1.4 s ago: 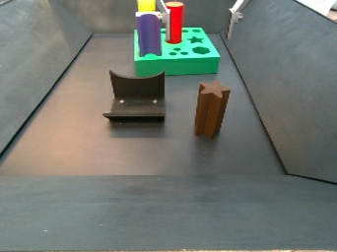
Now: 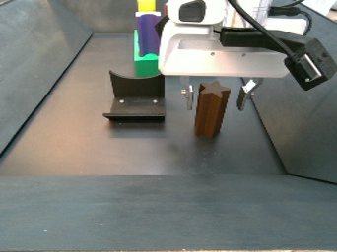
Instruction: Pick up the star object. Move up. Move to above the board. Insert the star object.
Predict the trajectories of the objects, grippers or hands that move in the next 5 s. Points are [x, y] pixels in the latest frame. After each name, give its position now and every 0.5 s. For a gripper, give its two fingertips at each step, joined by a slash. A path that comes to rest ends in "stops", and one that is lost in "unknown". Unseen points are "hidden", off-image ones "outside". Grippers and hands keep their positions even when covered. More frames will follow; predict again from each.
brown star-shaped peg: [212, 109] [213, 108] [215, 107] [219, 90] [225, 62] [231, 34] [242, 8] [234, 0] hidden hidden hidden
robot gripper: [190, 109]/[240, 109] [195, 108]/[237, 108] [201, 107]/[234, 106] [206, 88]/[238, 89] [211, 58]/[246, 61] [216, 27]/[254, 33] outside outside outside outside outside

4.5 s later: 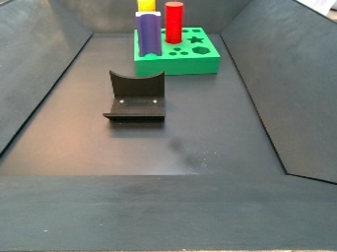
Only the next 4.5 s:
brown star-shaped peg: hidden hidden hidden hidden hidden [201, 17] [200, 20] [199, 22] [197, 26] [195, 31]
robot gripper: outside outside outside outside outside [192, 13]/[211, 16] [192, 14]/[210, 18] [191, 16]/[207, 20] [190, 21]/[203, 26] [190, 25]/[200, 31]

